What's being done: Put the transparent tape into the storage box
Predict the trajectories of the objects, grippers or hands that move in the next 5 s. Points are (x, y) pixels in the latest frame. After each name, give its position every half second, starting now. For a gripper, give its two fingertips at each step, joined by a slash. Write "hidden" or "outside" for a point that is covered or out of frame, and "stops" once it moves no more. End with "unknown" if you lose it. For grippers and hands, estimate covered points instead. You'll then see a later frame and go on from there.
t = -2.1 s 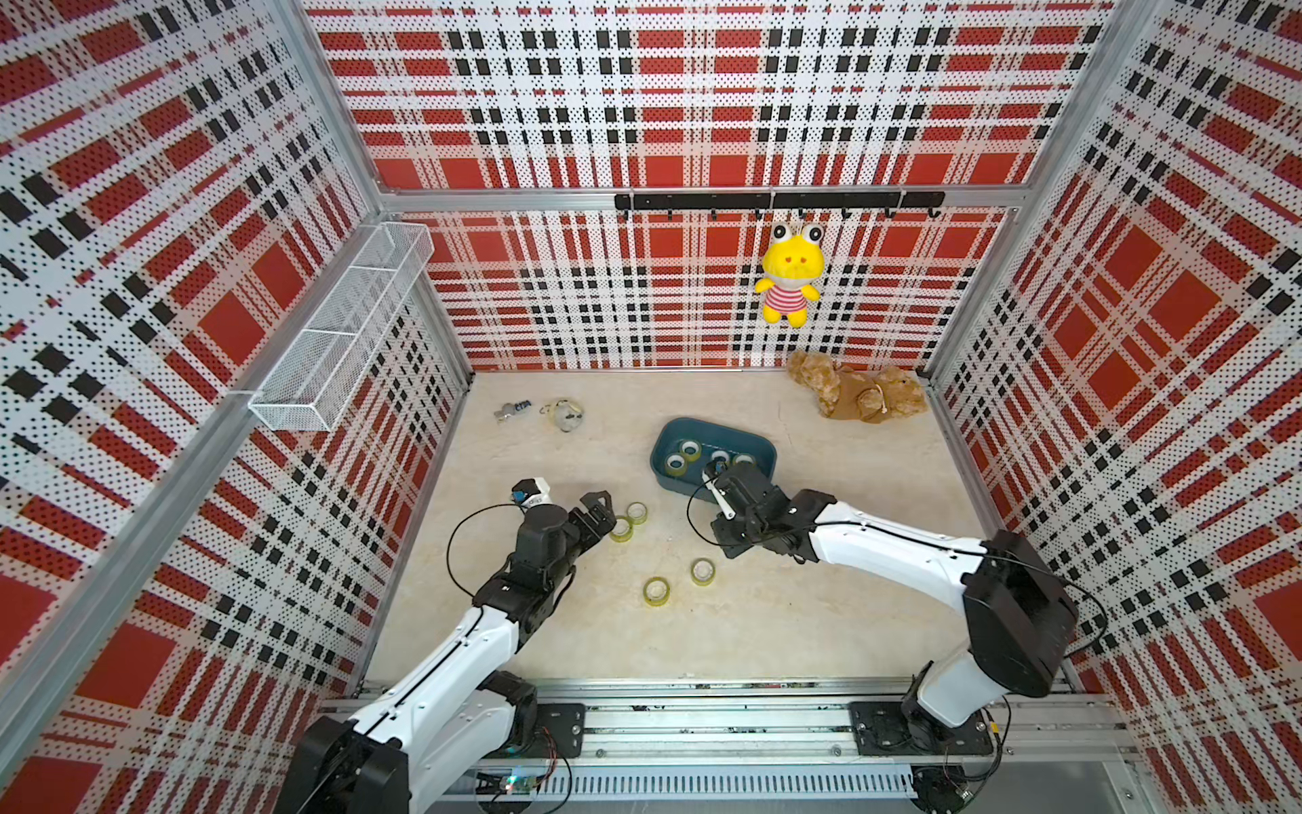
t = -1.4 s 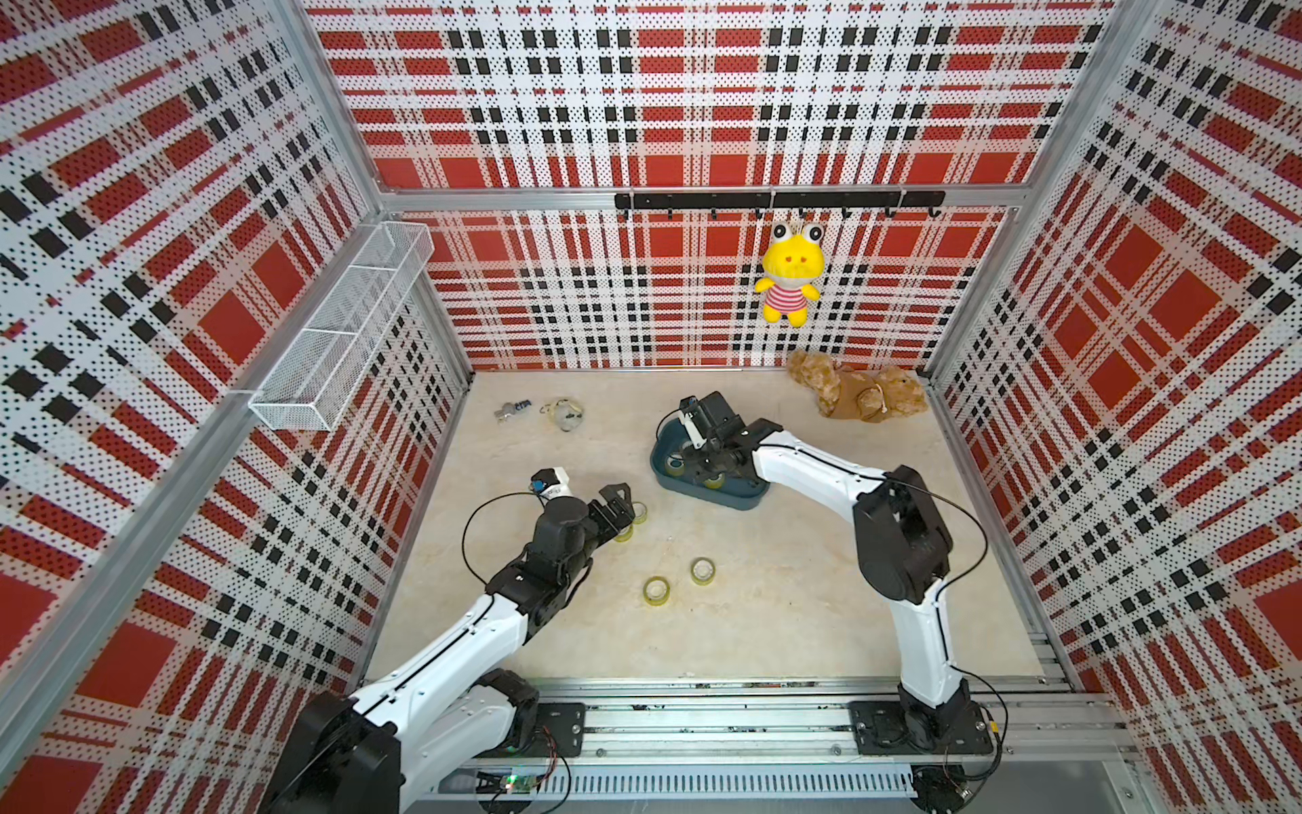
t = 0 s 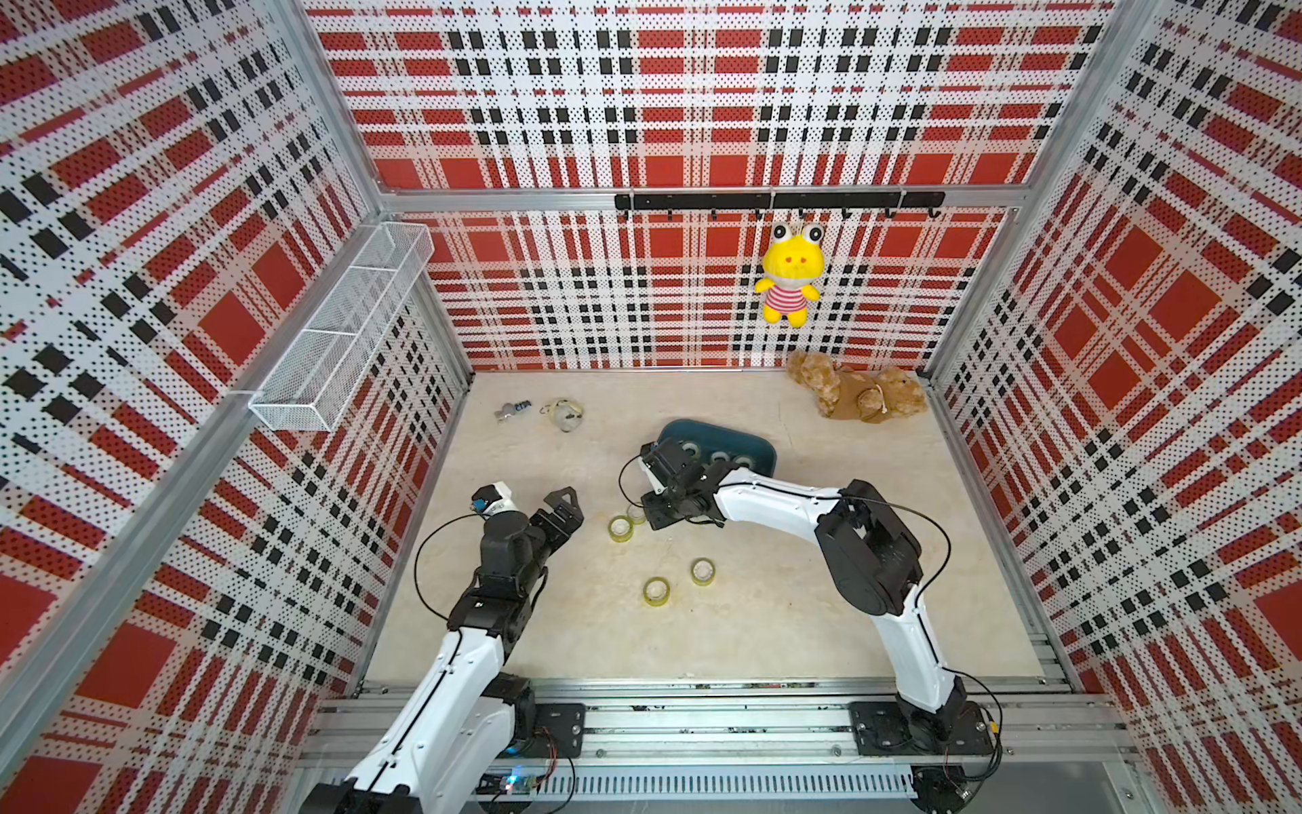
transparent tape roll: (637, 513) (637, 513) hidden hidden hidden (714, 497) (728, 454) (718, 454) (694, 459) (680, 476) (677, 478)
robot's left gripper: (538, 522)/(572, 490) (540, 525)/(574, 493) (547, 525)/(580, 495) (574, 527)/(611, 500) (571, 527)/(609, 499) (575, 526)/(612, 498) (584, 523)/(622, 497) (588, 525)/(626, 498) (594, 525)/(632, 499) (593, 520)/(631, 495) (608, 516)/(647, 492)
robot's right gripper: (645, 514)/(658, 509) (635, 508)/(651, 502) (682, 532)/(699, 525) (702, 541)/(716, 535) (708, 537)/(714, 535) (723, 496)/(728, 495) (730, 451)/(735, 450) (712, 444)/(716, 443) (687, 451)/(691, 450) (679, 474)/(695, 469) (713, 460)/(731, 454)

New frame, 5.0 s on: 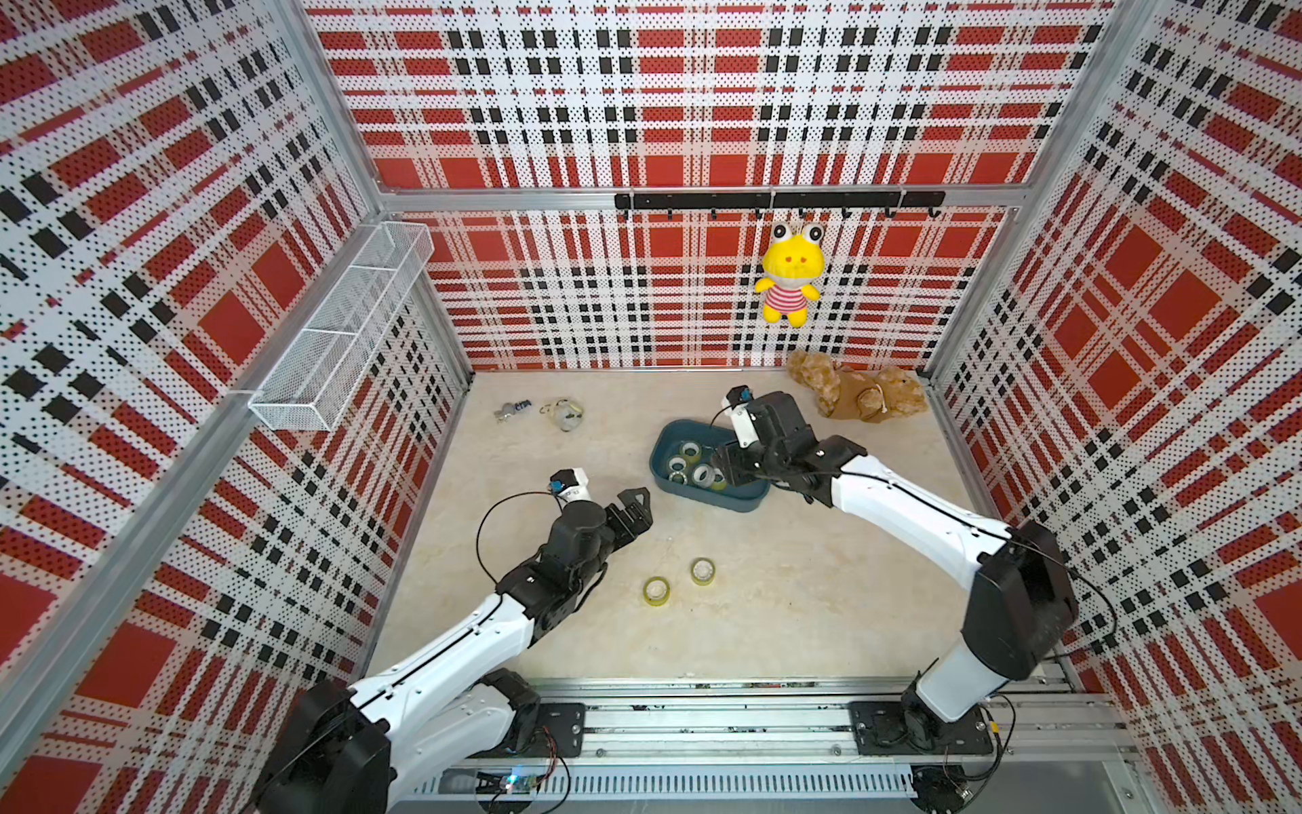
transparent tape roll: (702, 572) (702, 572) (702, 572) (705, 573) (721, 572) (737, 571) (738, 572) hidden hidden (732, 480) (736, 484)
robot's left gripper: (608, 516)/(647, 492) (628, 521)/(669, 500) (616, 532)/(657, 509) (596, 535)/(634, 508) (598, 537)/(637, 511) (600, 535)/(640, 510) (595, 531)/(634, 506) (590, 530)/(629, 504) (592, 531)/(631, 506) (591, 530)/(630, 506) (544, 525)/(579, 493)
robot's right gripper: (713, 460)/(731, 454) (735, 535)/(753, 528) (732, 557)/(752, 551) (695, 571)/(714, 563) (739, 565)/(761, 558) (735, 567)/(755, 559) (739, 567)/(748, 563) (745, 526)/(751, 524) (731, 450)/(736, 449) (727, 472)/(747, 466) (716, 427)/(738, 420)

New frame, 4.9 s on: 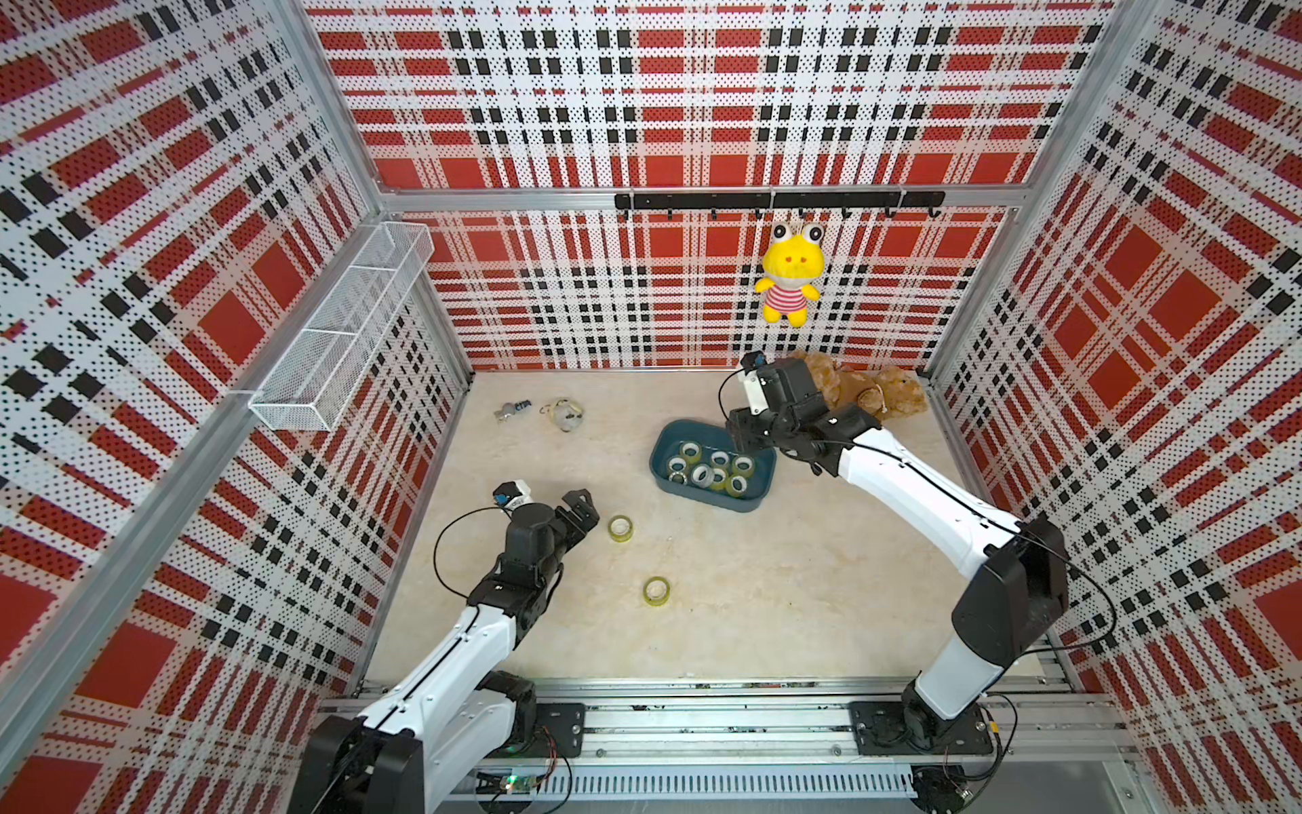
transparent tape roll: (621, 529) (621, 529) (621, 529) (627, 530) (634, 531) hidden hidden (658, 465) (675, 464) stops
robot's left gripper: (551, 524)/(587, 493) (532, 523)/(565, 490) (530, 536)/(563, 502) (532, 539)/(564, 505) (537, 538)/(570, 506) (551, 539)/(586, 508) (552, 537)/(586, 506) (563, 532)/(599, 502) (568, 533)/(605, 504) (569, 533)/(606, 504) (584, 530)/(622, 503)
robot's right gripper: (725, 427)/(748, 422) (656, 495)/(673, 486) (629, 517)/(647, 508) (612, 524)/(632, 514) (625, 524)/(644, 515) (644, 525)/(661, 517) (654, 518)/(659, 516) (683, 428)/(689, 427) (681, 457)/(686, 456) (669, 460)/(691, 453) (692, 463)/(716, 456)

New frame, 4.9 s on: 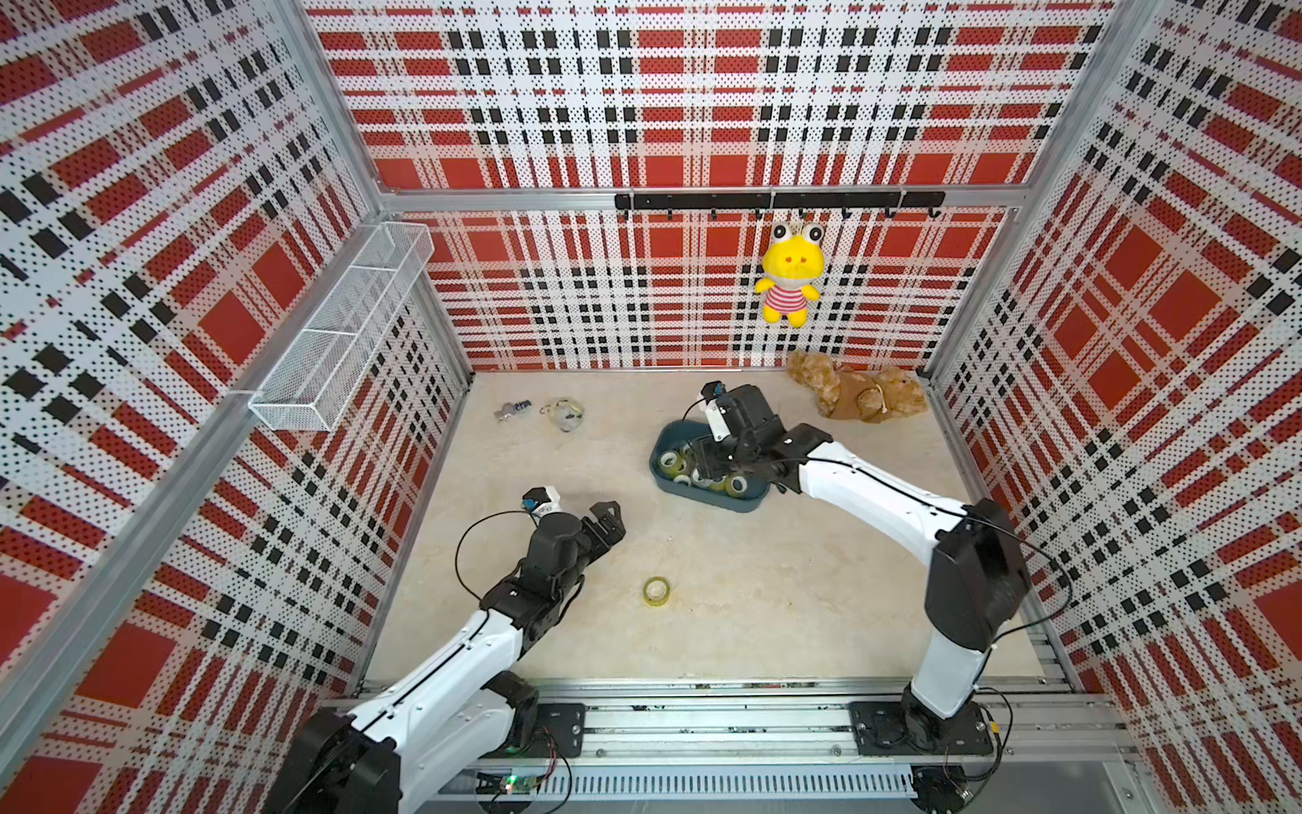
transparent tape roll: (655, 592) (655, 592) (655, 592) (655, 592) (655, 592) (657, 591) (664, 582) (687, 539) (710, 496) (728, 462) (726, 464)
robot's left gripper: (580, 533)/(618, 506) (596, 528)/(634, 501) (582, 519)/(619, 491) (577, 521)/(613, 492) (565, 523)/(601, 492) (544, 524)/(579, 491) (550, 528)/(586, 496) (572, 523)/(611, 494) (594, 525)/(634, 499) (591, 522)/(632, 497) (566, 512)/(610, 487)
robot's right gripper: (688, 457)/(712, 450) (688, 557)/(710, 546) (668, 555)/(690, 544) (671, 559)/(692, 547) (666, 575)/(687, 562) (654, 590)/(674, 577) (668, 580)/(673, 577) (693, 552)/(698, 549) (726, 468)/(732, 466) (723, 464)/(732, 461) (728, 455)/(773, 444)

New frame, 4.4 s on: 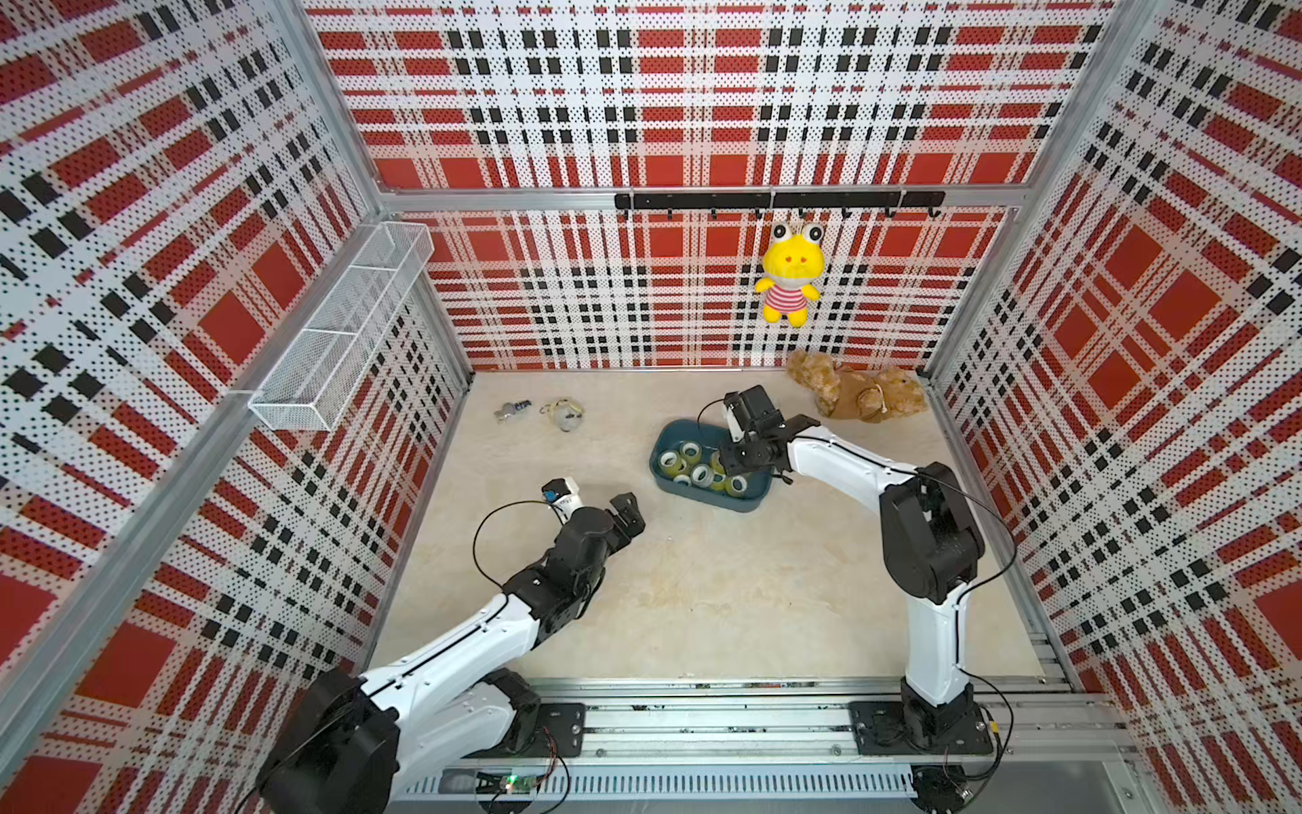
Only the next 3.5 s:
robot's left gripper: (593, 523)/(633, 497) (575, 516)/(618, 491) (529, 488)/(583, 469) (470, 513)/(524, 486) (484, 499)/(537, 481) (492, 478)/(546, 465) stops
robot's right gripper: (726, 460)/(731, 459) (720, 465)/(760, 455) (796, 435)/(853, 429) (821, 464)/(876, 458) (864, 466)/(921, 475) stops

